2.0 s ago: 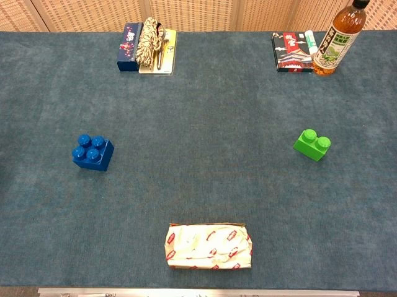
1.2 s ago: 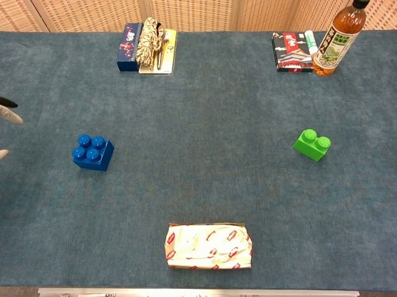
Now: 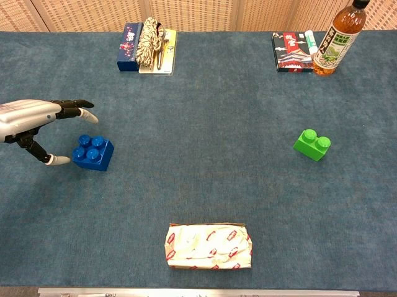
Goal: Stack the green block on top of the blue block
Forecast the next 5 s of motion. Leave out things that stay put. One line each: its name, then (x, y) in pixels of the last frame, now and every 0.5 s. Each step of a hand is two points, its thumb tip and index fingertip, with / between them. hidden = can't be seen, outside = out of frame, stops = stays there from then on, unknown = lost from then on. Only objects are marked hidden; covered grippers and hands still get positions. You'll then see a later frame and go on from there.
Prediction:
blue block: (93, 153) (93, 153) (93, 153) (93, 153) (93, 154) (96, 151) (115, 143) (142, 136) (157, 128) (169, 120) (183, 119)
left robot hand: (69, 160)/(97, 121) (73, 166)/(101, 129) (79, 163)/(104, 128) (79, 166)/(102, 135) (81, 166)/(96, 137) (84, 164)/(99, 134) (102, 156)/(118, 126) (130, 149)/(145, 120) (146, 141)/(157, 112) (160, 132)/(168, 104) (174, 132)/(181, 103)

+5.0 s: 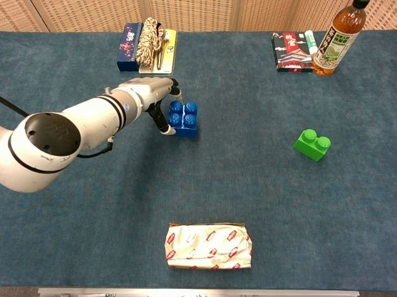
blue block: (183, 119) (189, 123) (194, 129) stops
left robot hand: (174, 132)/(181, 103) (181, 135)/(185, 105) (184, 141)/(192, 112) (176, 140)/(186, 99) (123, 124)/(137, 79) (82, 125)/(102, 77) (11, 153)/(30, 106) (0, 155)/(9, 107) outside outside outside
right robot hand: outside outside outside outside outside outside outside outside outside (345, 144)/(335, 78) (329, 147)/(316, 85)

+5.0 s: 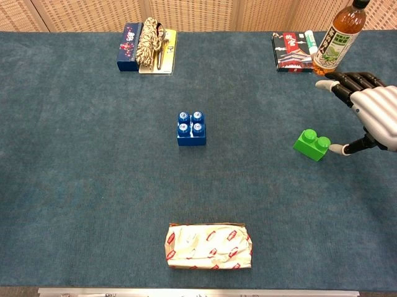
green block: (312, 145) (312, 145) (312, 145) (313, 144) (315, 139) (315, 139) (314, 138) (313, 136) (309, 132) (295, 116) (274, 98)
right robot hand: (329, 147)/(316, 85) (321, 153)/(305, 95) (319, 157)/(301, 102) (317, 157)/(302, 103) (328, 142)/(315, 87) (324, 147)/(313, 108) (316, 144)/(310, 121) (314, 144)/(309, 125) (310, 140)/(306, 121) (297, 124)/(290, 105) (277, 106)/(270, 84)

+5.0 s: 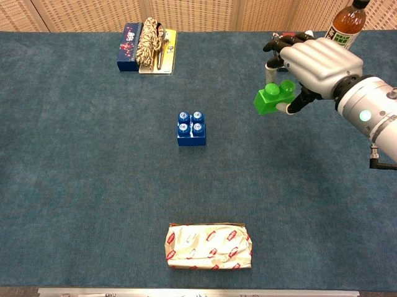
green block: (274, 98) (249, 99) (229, 102) (213, 104) (204, 104) (199, 106) (197, 107) (196, 108) (195, 111) stops
right robot hand: (277, 106)/(270, 84) (252, 108)/(243, 87) (231, 110)/(224, 90) (215, 111)/(207, 91) (205, 112)/(199, 92) (199, 113)/(194, 94) (197, 114)/(192, 95) (196, 116)/(191, 96) (195, 119)/(191, 99) stops

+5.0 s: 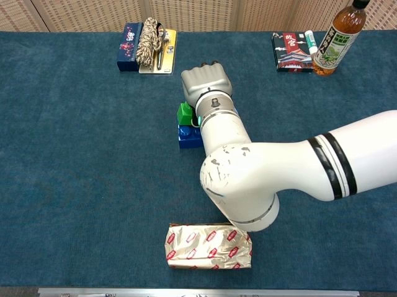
green block: (194, 113) (194, 113) (195, 109) (197, 110) hidden hidden hidden hidden (194, 120) (194, 121) hidden
right robot hand: (193, 122)/(189, 101) (194, 121)/(189, 101) (195, 117)/(189, 98) (196, 117)/(190, 98) (195, 120)/(189, 100) (194, 122)/(187, 102) (193, 123)/(187, 103) (193, 125)/(186, 106) (193, 128)/(186, 109) (194, 130)/(185, 108) (198, 123)/(183, 89)

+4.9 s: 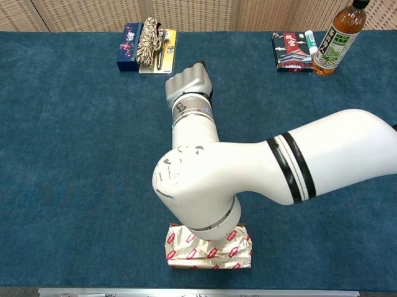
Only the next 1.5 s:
right robot hand: (192, 126)/(180, 97) (221, 111)/(194, 57) (295, 93)/(280, 36) outside

